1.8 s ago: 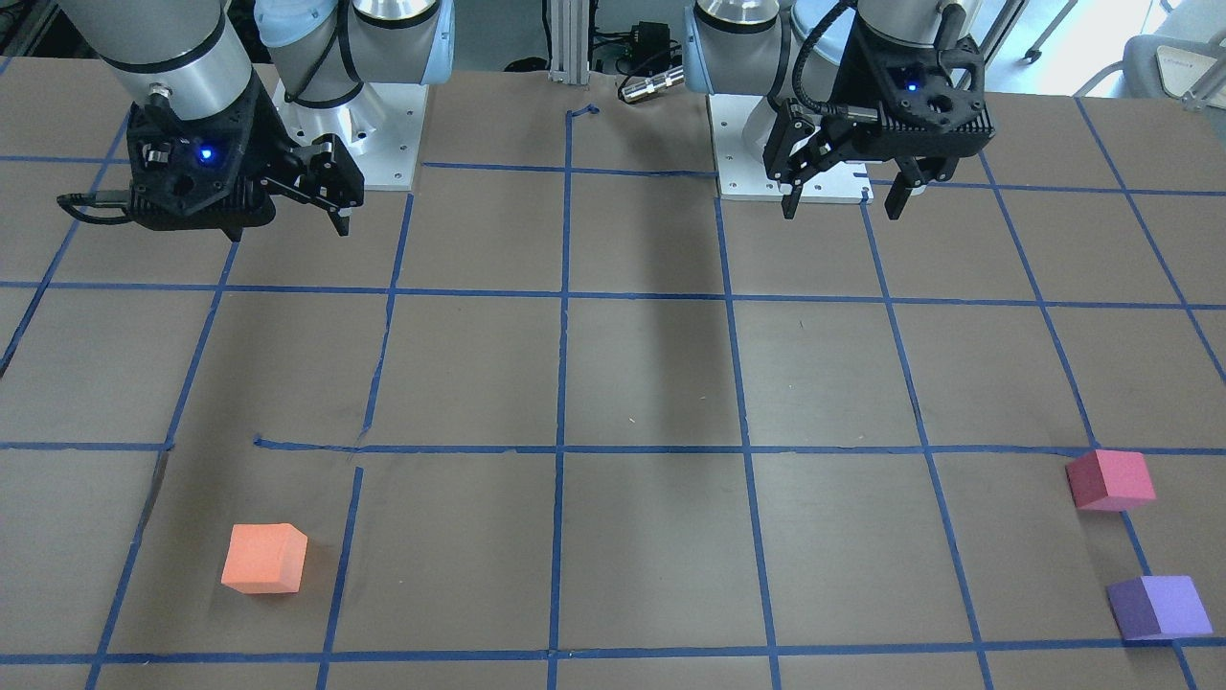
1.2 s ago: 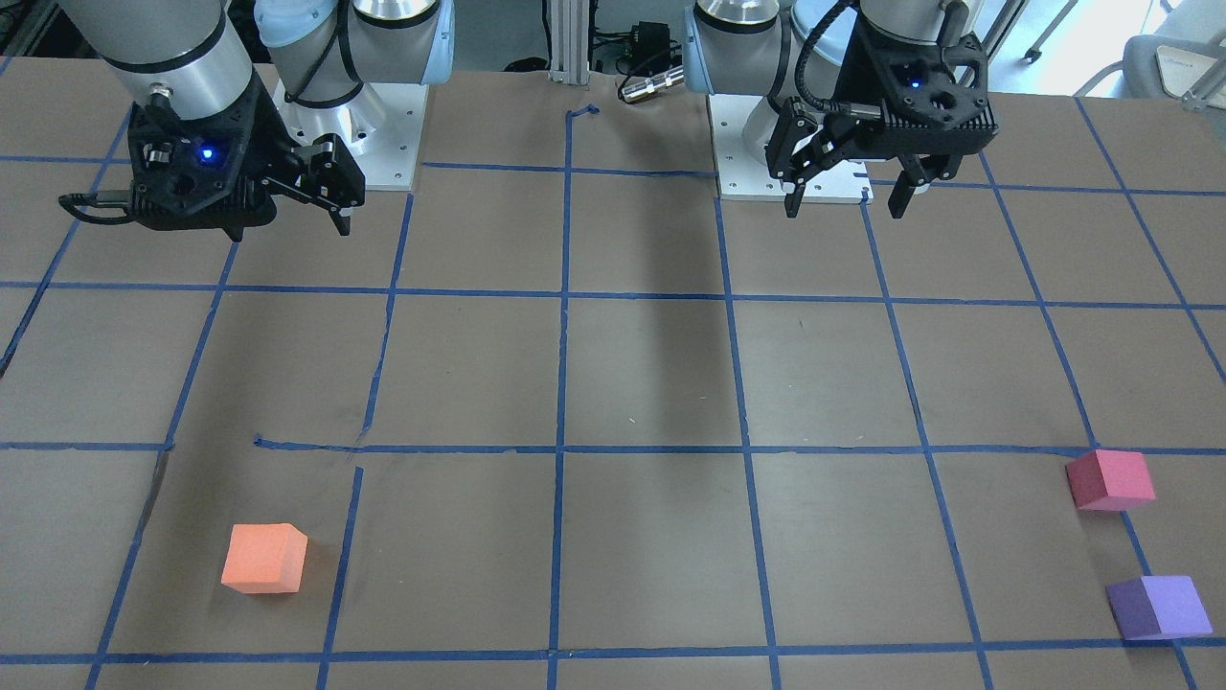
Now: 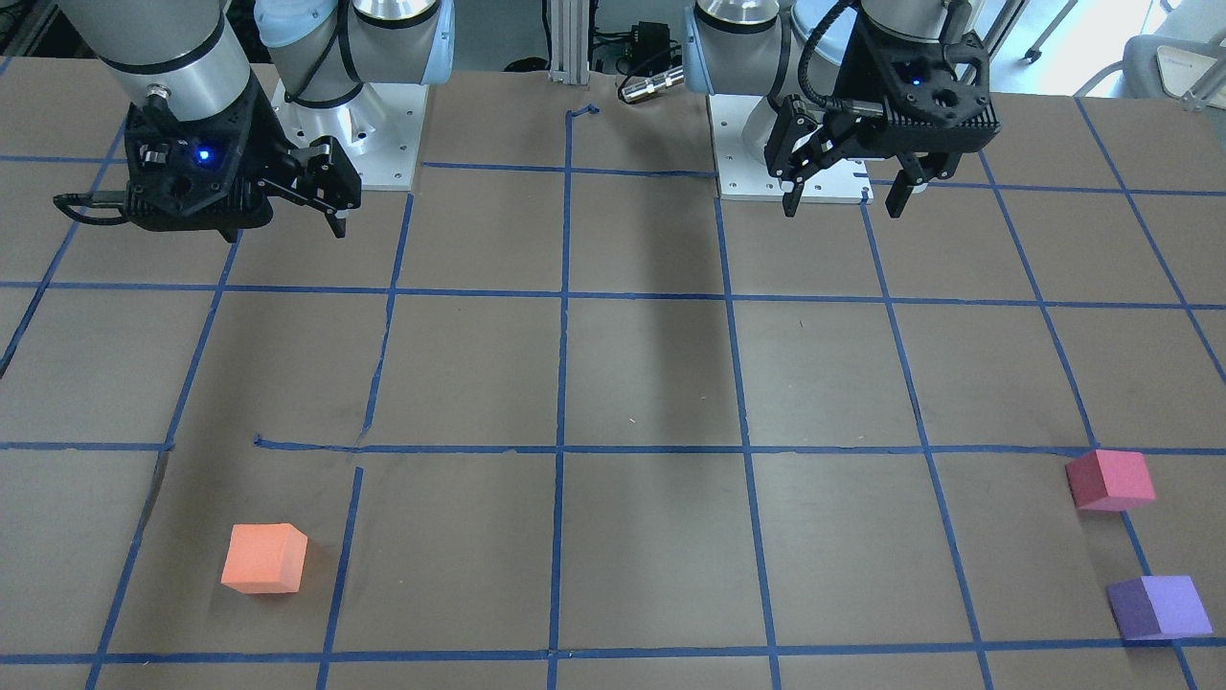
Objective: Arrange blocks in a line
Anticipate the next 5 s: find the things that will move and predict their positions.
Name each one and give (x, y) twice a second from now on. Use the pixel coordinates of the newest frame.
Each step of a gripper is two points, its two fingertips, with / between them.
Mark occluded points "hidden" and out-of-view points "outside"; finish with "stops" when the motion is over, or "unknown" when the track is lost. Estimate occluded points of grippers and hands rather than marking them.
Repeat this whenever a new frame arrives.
robot's right gripper: (340, 231)/(241, 235) (335, 241)/(237, 245) (334, 252)/(237, 262) (294, 305)/(194, 321) (227, 385)/(130, 390) (232, 506)/(140, 504) (299, 554)/(214, 558) (310, 560)/(227, 565) (304, 561)/(221, 565) (312, 560)/(236, 564) (299, 566)/(248, 569)

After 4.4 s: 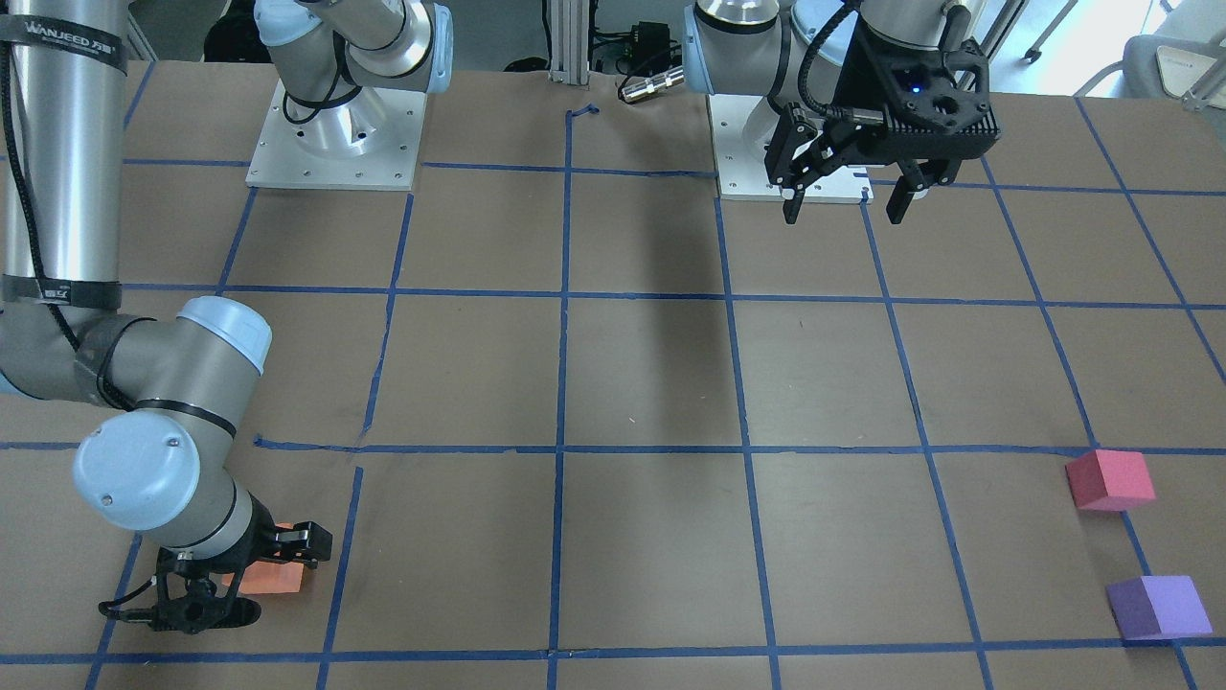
orange block: (264, 558) (264, 558) (320, 549) (480, 531) (551, 523) (581, 520) (605, 517) stops
robot's left gripper: (887, 219)/(793, 219) (890, 215)/(796, 215) (892, 213)/(798, 214) (893, 207)/(798, 208) (898, 203)/(802, 204) (898, 208)/(803, 209) (898, 207)/(803, 207) (895, 213)/(800, 213) (868, 319)/(775, 317) (751, 434)/(668, 430) (658, 471)/(582, 469)
robot's right gripper: (312, 559)/(234, 563) (300, 566)/(249, 569) (354, 557)/(303, 555) (518, 534)/(468, 531) (607, 521)/(560, 519) (626, 517)/(580, 515) (641, 522)/(574, 519) (588, 485)/(507, 476) (416, 398)/(319, 396) (304, 356)/(200, 347) (310, 298)/(207, 289)

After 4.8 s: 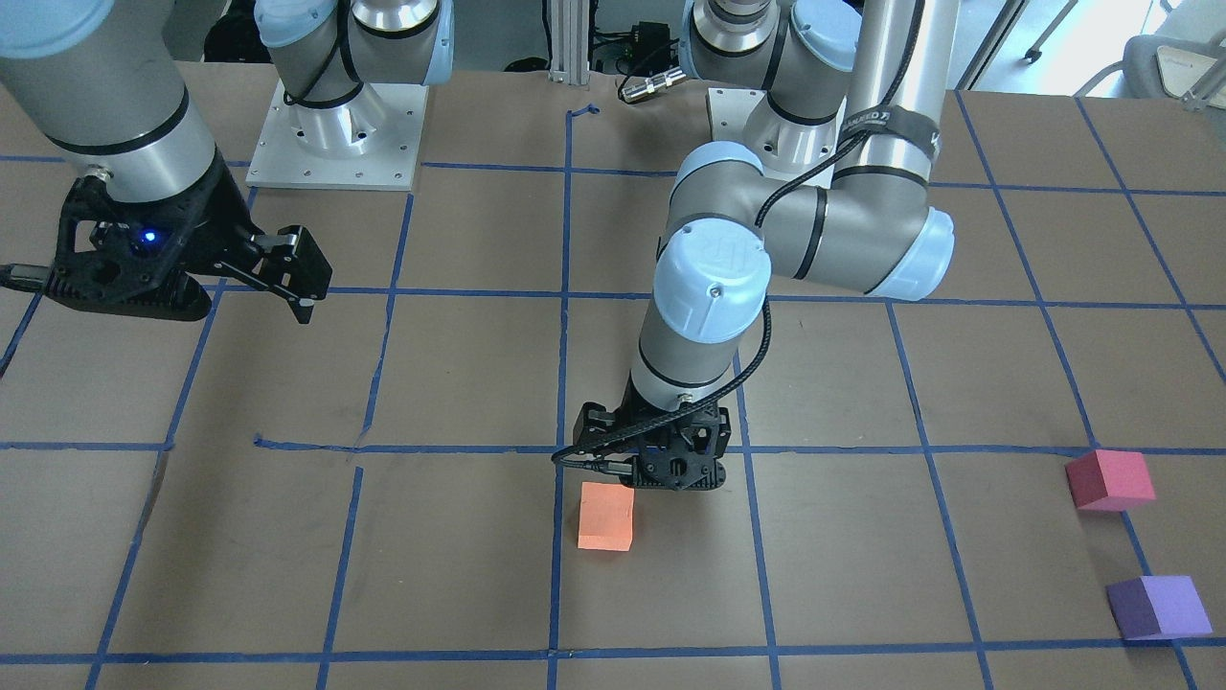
orange block: (605, 517) (605, 517) (605, 517) (610, 519) (618, 523) (756, 515) (920, 505) (1046, 498) (1089, 507) (1132, 517) (1160, 525)
robot's left gripper: (681, 463)/(602, 461) (636, 494)/(562, 490) (643, 516)/(569, 510) (640, 520)/(571, 516) (633, 524)/(590, 522) (761, 516)/(716, 522) (938, 498)/(893, 504) (1088, 485)/(1046, 491) (1177, 500)/(1136, 505) (1187, 518)/(1148, 522) (1173, 525)/(1135, 527)
robot's right gripper: (305, 314)/(201, 305) (320, 274)/(221, 265) stops

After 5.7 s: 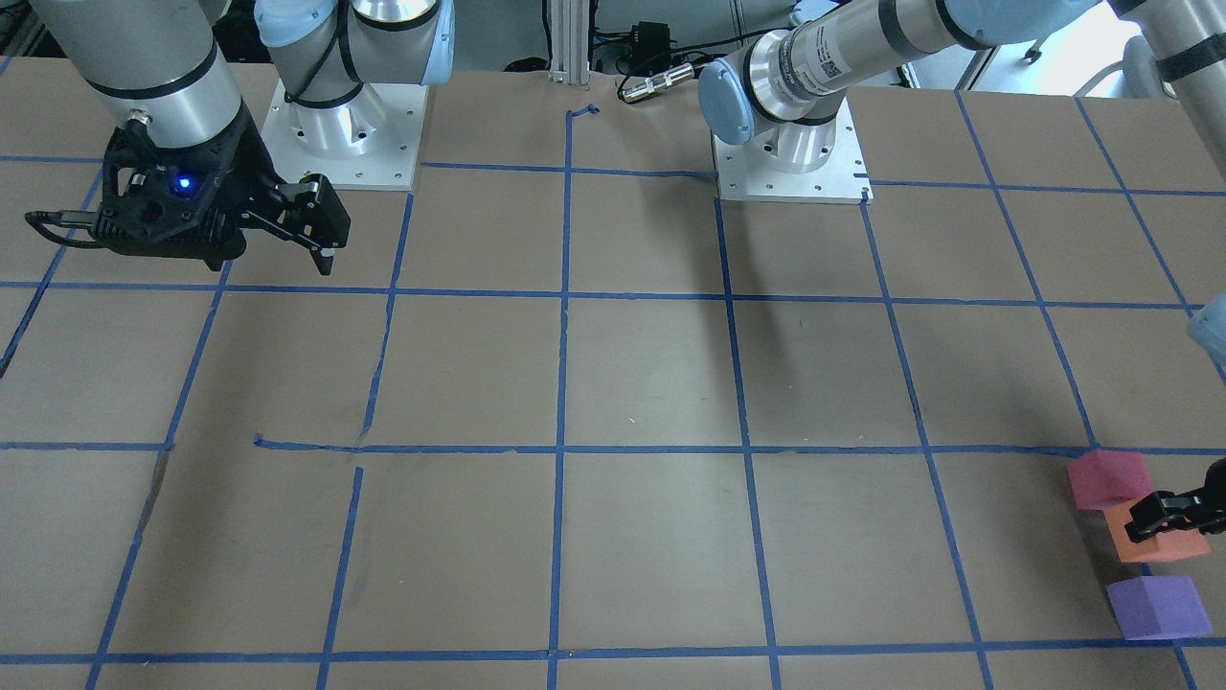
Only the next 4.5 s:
orange block: (1155, 531) (1152, 534) (1145, 535) (1137, 536) stops
robot's left gripper: (1171, 533)/(1132, 533) (1166, 536)/(1127, 536) (1157, 536)/(1119, 536) (1145, 542)/(1107, 541) (1140, 542)/(1101, 540) (1182, 540)/(1110, 536) outside/(1156, 490) (1215, 372)/(1113, 362) (1020, 290)/(922, 285) (854, 276)/(757, 272)

